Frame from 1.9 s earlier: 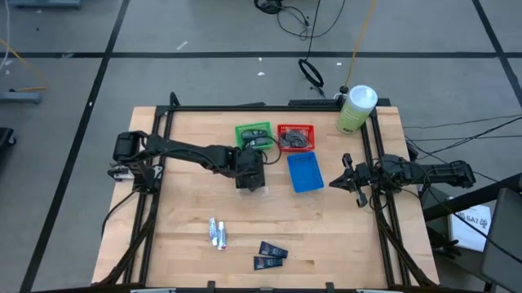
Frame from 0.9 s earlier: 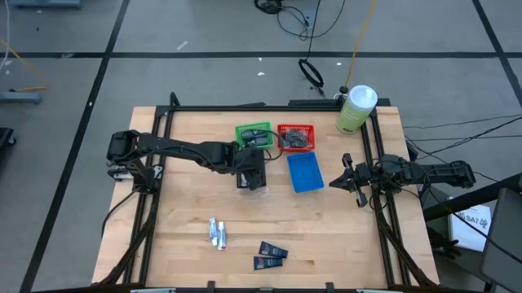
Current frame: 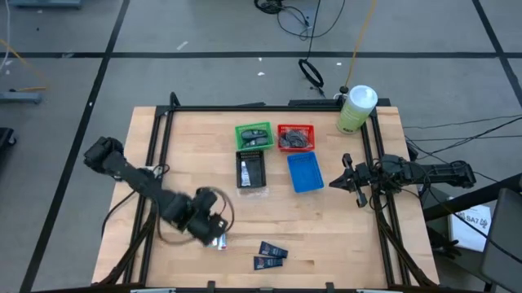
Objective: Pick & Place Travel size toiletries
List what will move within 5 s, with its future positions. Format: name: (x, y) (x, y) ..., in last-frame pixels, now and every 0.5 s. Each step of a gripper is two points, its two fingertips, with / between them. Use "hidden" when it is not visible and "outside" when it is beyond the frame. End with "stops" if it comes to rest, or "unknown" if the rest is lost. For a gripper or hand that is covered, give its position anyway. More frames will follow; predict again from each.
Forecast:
white toothpaste tube: (213, 231) hidden hidden hidden hidden hidden hidden (220, 232) (221, 229) (231, 210) (245, 181)
robot's left gripper: (208, 210)/(219, 218) (201, 229)/(214, 233) (203, 226)/(215, 231) (201, 228)/(211, 231) (206, 230)/(211, 232) (210, 229)/(216, 232) (211, 230)/(217, 234) (213, 232)/(214, 233) (212, 227)/(212, 228) (223, 209)/(223, 209) (249, 185)/(249, 185)

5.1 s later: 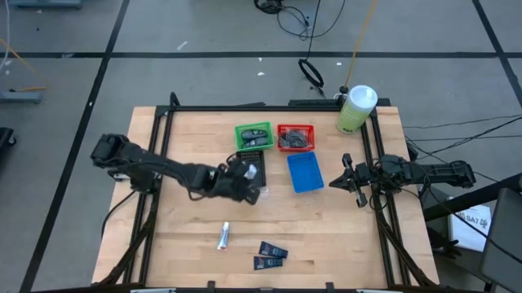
white toothpaste tube: (248, 175) (251, 164) (252, 164) hidden hidden hidden (257, 168) stops
robot's left gripper: (254, 179)/(254, 179) (254, 166)/(255, 166) (252, 165)/(252, 165) (252, 166)/(255, 168) (253, 179)/(259, 184) (237, 231)/(241, 238) (225, 240)/(233, 245) (221, 232)/(230, 237) (208, 228)/(217, 233) (204, 221)/(212, 227) (204, 221)/(212, 227)

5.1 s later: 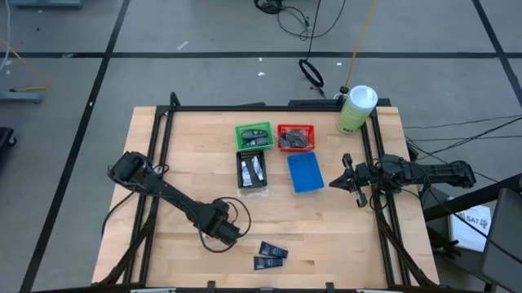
white toothpaste tube: (217, 230) (217, 229) hidden hidden hidden (251, 173) stops
robot's left gripper: (205, 222)/(212, 227) (222, 221)/(222, 221) (242, 203)/(243, 203) (260, 173)/(260, 173) (253, 162)/(254, 162) (256, 167)/(258, 167) (254, 164)/(263, 170) (247, 187)/(250, 202) (227, 203)/(227, 219) (246, 223)/(244, 237) (268, 243)/(266, 258)

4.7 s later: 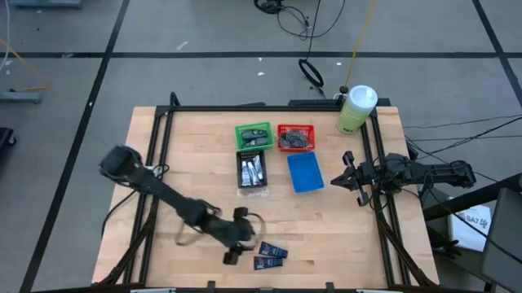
dark navy tube: (268, 263) (268, 263) (270, 260) (271, 242) (269, 235) (271, 215) (276, 183) (281, 169) (280, 169) (280, 168) (282, 173)
dark navy tube: (273, 250) (273, 250) (276, 246) (282, 233) stops
robot's left gripper: (257, 234)/(254, 249) (273, 250)/(271, 265) (270, 256)/(269, 270) (264, 228)/(267, 241) (267, 233)/(267, 238) (269, 220)/(269, 221) (277, 173)/(277, 174) (282, 165)/(282, 165) (281, 165)/(281, 166) (279, 164)/(279, 164) (283, 170)/(283, 170)
robot's right gripper: (331, 183)/(331, 182) (331, 183)/(331, 183) (330, 183)/(330, 183) (330, 183)/(330, 183) (330, 183)/(330, 183) (330, 183)/(330, 183) (331, 177)/(330, 177) (315, 171)/(316, 163) (291, 175)/(296, 158) (288, 184)/(291, 167) (288, 181)/(292, 164)

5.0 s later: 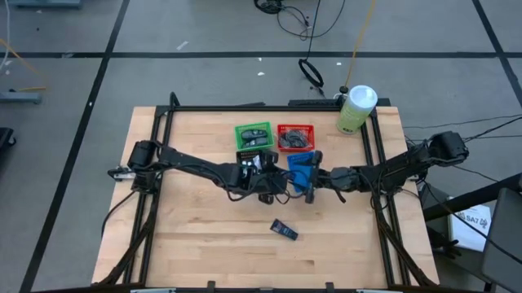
dark navy tube: (282, 173) (284, 174) (285, 175) (286, 176) (291, 161) (307, 166) (303, 170) (309, 174) stops
robot's left gripper: (283, 170)/(283, 170) (286, 173)/(286, 174) (286, 174)/(286, 175) (288, 172)/(289, 182) (276, 168)/(277, 191) (246, 160)/(251, 178) (242, 156)/(247, 173) (243, 157)/(248, 175) (258, 182)/(259, 199) (282, 216)/(276, 232) (288, 218)/(281, 234)
robot's right gripper: (288, 181)/(292, 164) (289, 181)/(292, 167) (289, 179)/(290, 173) (289, 180)/(290, 174) (300, 170)/(303, 164) (317, 173)/(319, 168) (312, 177)/(314, 172) (308, 176)/(313, 167) (304, 186)/(304, 174) stops

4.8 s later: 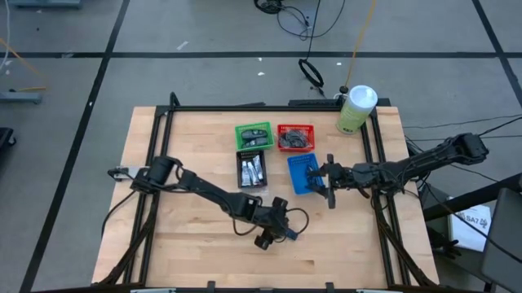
dark navy tube: (284, 230) (285, 226) (286, 223) (286, 199) (286, 180) (286, 179) (286, 179) (286, 179) (289, 175) (304, 171) (302, 176)
robot's left gripper: (289, 220)/(282, 235) (287, 219)/(282, 233) (285, 220)/(284, 224) (285, 183)/(285, 184) (285, 174)/(285, 175) (285, 174)/(285, 175) (286, 175)/(286, 176) (286, 175)/(286, 176) (283, 180)/(286, 193) (249, 174)/(255, 193) (238, 174)/(245, 189)
robot's right gripper: (305, 186)/(305, 175) (306, 187)/(305, 176) (306, 192)/(305, 181) (306, 190)/(305, 179) (298, 186)/(301, 171) (294, 189)/(295, 174) (289, 191)/(290, 176) (289, 186)/(290, 180) (291, 182)/(292, 176) (309, 176)/(311, 171) (307, 176)/(310, 170)

